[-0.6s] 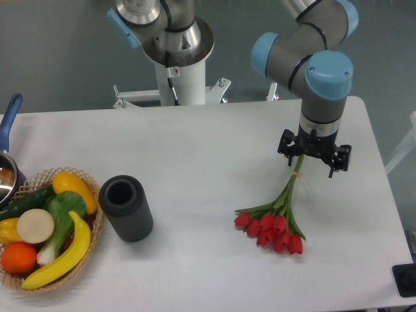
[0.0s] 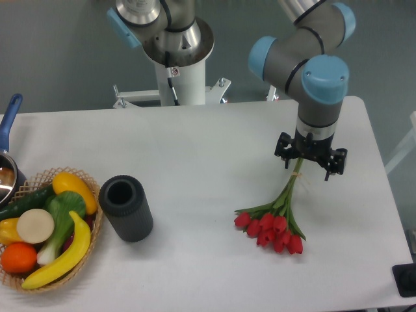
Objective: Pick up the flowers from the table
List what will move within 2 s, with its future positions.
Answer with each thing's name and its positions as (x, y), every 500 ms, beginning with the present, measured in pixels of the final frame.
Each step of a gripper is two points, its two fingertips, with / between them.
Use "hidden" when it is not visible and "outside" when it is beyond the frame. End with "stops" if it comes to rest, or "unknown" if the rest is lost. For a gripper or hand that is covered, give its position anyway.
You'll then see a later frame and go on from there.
gripper: (326, 176)/(289, 165) (316, 184)/(281, 174) (304, 198)/(271, 186) (290, 201)/(271, 193) (284, 195)/(284, 195)

